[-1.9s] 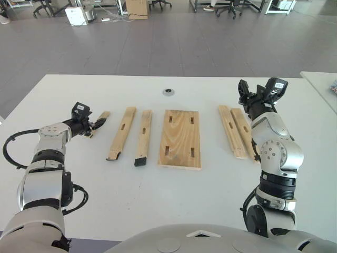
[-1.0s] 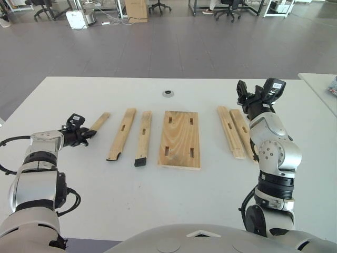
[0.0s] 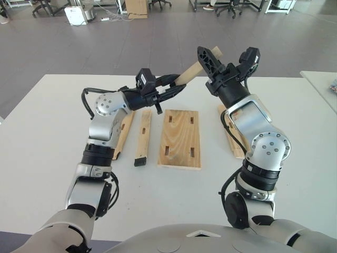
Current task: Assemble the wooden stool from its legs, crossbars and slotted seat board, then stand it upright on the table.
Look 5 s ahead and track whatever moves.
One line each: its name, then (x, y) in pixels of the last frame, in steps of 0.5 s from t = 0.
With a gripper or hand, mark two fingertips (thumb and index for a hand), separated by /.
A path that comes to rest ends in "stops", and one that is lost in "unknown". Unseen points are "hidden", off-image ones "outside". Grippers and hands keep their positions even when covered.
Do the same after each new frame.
short wooden crossbar: (196, 68) (196, 63) (250, 90) (238, 106) (239, 113) (229, 117) (229, 120) (239, 115) (242, 105) (244, 94) (245, 79)
slotted wooden leg: (232, 132) (232, 132) (232, 132) (232, 132) (232, 132) (224, 136) (223, 138) (228, 133) (228, 123) (228, 113) (219, 99)
left gripper: (180, 75)/(186, 84) (180, 71)/(186, 81) (144, 76)/(155, 84) (141, 74)/(153, 82) (140, 73)/(152, 81) (140, 76)/(152, 83) (139, 78)/(151, 85) (138, 76)/(149, 82) (138, 71)/(149, 77) (138, 67)/(149, 72) (144, 61)/(154, 61)
right gripper: (199, 47)/(209, 50) (199, 46)/(209, 50) (250, 78)/(260, 81) (237, 96)/(247, 99) (238, 104)/(247, 106) (228, 109)/(237, 112) (225, 118)/(234, 119) (228, 124)/(238, 122) (225, 117)/(236, 115) (222, 110)/(233, 109) (215, 102)/(226, 99)

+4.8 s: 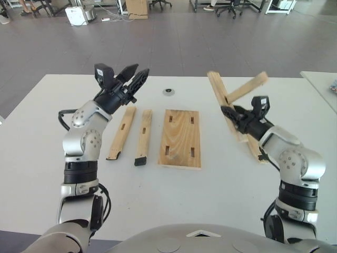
short wooden crossbar: (246, 88) (243, 65) (232, 48) (189, 57) (167, 80) (174, 116) (178, 130) (182, 132) (183, 135) (186, 140) (189, 143)
slotted wooden leg: (227, 107) (207, 87) (184, 72) (151, 76) (134, 90) (141, 116) (148, 126) (152, 126) (153, 129) (156, 132) (159, 133)
slotted wooden seat board: (180, 139) (180, 139) (180, 139) (180, 139) (180, 139) (180, 139) (180, 139) (181, 139) (182, 141) (184, 144) (186, 146)
left gripper: (138, 64)/(149, 69) (154, 56)/(162, 49) (160, 50)/(165, 35) (128, 58)/(132, 44) (117, 71)/(119, 68) (135, 92)/(134, 104) (145, 105)/(145, 119) (152, 107)/(150, 122) (154, 111)/(152, 125) (159, 115)/(156, 129) (152, 123)/(154, 139)
right gripper: (221, 106)/(232, 105) (207, 95)/(217, 90) (198, 87)/(206, 79) (202, 93)/(208, 86) (212, 99)/(218, 94) (224, 102)/(233, 99) (225, 101)/(234, 98) (223, 101)/(232, 98) (222, 102)/(230, 99) (221, 101)/(230, 99) (223, 99)/(232, 99)

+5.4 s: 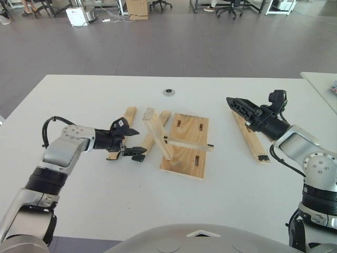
slotted wooden leg with black tip: (152, 136) (150, 134) (149, 132) (184, 33) (228, 51) (238, 48) (247, 56) (247, 122) (238, 144) (235, 150) (232, 148)
left gripper: (140, 133)/(147, 150) (142, 137)/(154, 149) (137, 134)/(147, 141) (160, 55)/(169, 66) (175, 83)/(180, 97) (163, 70)/(169, 82) (102, 21)/(110, 23) (86, 69)/(96, 72) (84, 67)/(95, 71) (88, 61)/(98, 64) (97, 81)/(107, 85)
right gripper: (226, 98)/(234, 98) (226, 99)/(234, 99) (231, 96)/(239, 97) (223, 42)/(234, 45) (275, 3)/(249, 7) (253, 11)/(246, 14) (257, 26)/(265, 24) (243, 114)/(247, 101) (235, 139)/(237, 123) (232, 148)/(234, 132) (230, 146)/(232, 131)

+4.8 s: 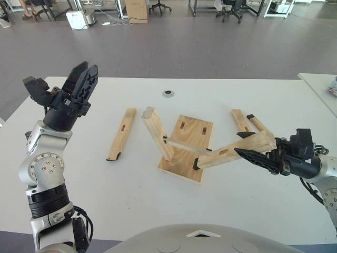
short wooden crossbar: (188, 147) (182, 142) (180, 140) (175, 136) (170, 131) (167, 132) (166, 134) (169, 139) (177, 145) (180, 145) (156, 138)
slotted wooden leg: (158, 134) (153, 132) (150, 132) (146, 129) (142, 126) (139, 126) (138, 128) (140, 128) (149, 128) (152, 129) (131, 122)
slotted wooden leg with black tip: (235, 151) (226, 142) (220, 139) (211, 132) (199, 126) (196, 128) (195, 130) (198, 142) (206, 153) (210, 152) (181, 145)
slotted wooden seat board: (187, 149) (182, 144) (179, 144) (174, 140) (170, 137) (168, 137) (168, 137) (174, 142) (185, 148) (187, 148) (170, 143)
left gripper: (87, 62)/(97, 65) (117, 119)/(127, 125) (149, 151)/(157, 161) (152, 151)/(161, 160) (149, 148)/(161, 157) (148, 148)/(159, 156) (147, 148)/(159, 155) (149, 148)/(163, 155) (156, 150)/(168, 159) (143, 147)/(152, 157) (128, 143)/(135, 153)
right gripper: (234, 149)/(236, 133) (223, 140)/(224, 125) (217, 138)/(217, 122) (207, 131)/(207, 117) (193, 124)/(192, 110) (189, 128)/(189, 114) (187, 131)/(188, 117) (188, 153)/(188, 137) (200, 164)/(200, 144) (208, 162)/(210, 146) (172, 179)/(181, 160)

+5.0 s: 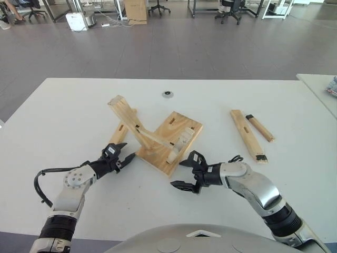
short wooden crossbar: (156, 138) (157, 138) (158, 139) (167, 128) (178, 128) (189, 130) (200, 132) (208, 133) (211, 134) (223, 130) (222, 116)
slotted wooden leg: (131, 122) (131, 122) (131, 123) (141, 115) (152, 120) (164, 129) (175, 137) (185, 142) (190, 144) (217, 146) (243, 127)
slotted wooden leg with black tip: (181, 145) (183, 145) (185, 146) (194, 132) (204, 126) (215, 123) (225, 120) (230, 119) (232, 119) (235, 111) (210, 98)
slotted wooden seat board: (170, 143) (171, 143) (172, 143) (175, 134) (178, 134) (181, 136) (184, 138) (186, 141) (187, 142) (191, 144) (193, 150)
left gripper: (127, 143)/(135, 153) (129, 142)/(137, 153) (129, 152)/(136, 164) (143, 144)/(150, 155) (153, 145)/(159, 157) (162, 148)/(166, 161) (164, 144)/(168, 159) (144, 115)/(148, 129) (144, 112)/(147, 122) (154, 123)/(153, 138) (164, 162)/(158, 181)
right gripper: (170, 183)/(179, 163) (202, 122)/(215, 107) (203, 122)/(214, 109) (197, 134)/(208, 119) (200, 139)/(211, 124) (205, 142)/(217, 129) (211, 147)/(222, 133) (218, 155)/(228, 139) (213, 170)/(222, 150) (221, 159)/(232, 143) (219, 131)/(233, 119)

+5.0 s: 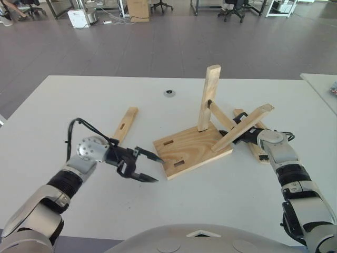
short wooden crossbar: (222, 116) (220, 121) (219, 123) (195, 115) (183, 110) stops
slotted wooden leg: (243, 127) (240, 135) (238, 138) (218, 116) (207, 105) stops
slotted wooden leg with black tip: (210, 98) (210, 102) (210, 104) (176, 106) (160, 107) stops
short wooden crossbar with black tip: (262, 128) (262, 128) (262, 128) (262, 128) (262, 128) (262, 128) (261, 128) (258, 128) (269, 113) (222, 30) (203, 14)
slotted wooden seat board: (193, 150) (190, 152) (189, 153) (187, 156) stops
left gripper: (164, 162)/(158, 181) (154, 132)/(154, 147) (155, 121)/(156, 134) (161, 139)/(161, 154) (147, 136)/(150, 147) (119, 116)/(130, 119) (115, 110)/(128, 112) (116, 109)/(128, 110) (92, 74)/(105, 73) (154, 13)/(168, 13) (188, 0)/(199, 0)
right gripper: (219, 131)/(233, 119) (225, 149)/(235, 138) (225, 173)/(233, 155) (210, 157)/(222, 141) (221, 139)/(235, 130) (249, 127)/(267, 126) (258, 129)/(276, 127) (257, 132)/(267, 129) (267, 119)/(276, 116) (217, 41)/(231, 28) (196, 28)/(211, 13)
human hand: outside (47, 97)/(34, 134) (23, 142)/(13, 173) outside outside outside outside outside outside outside outside

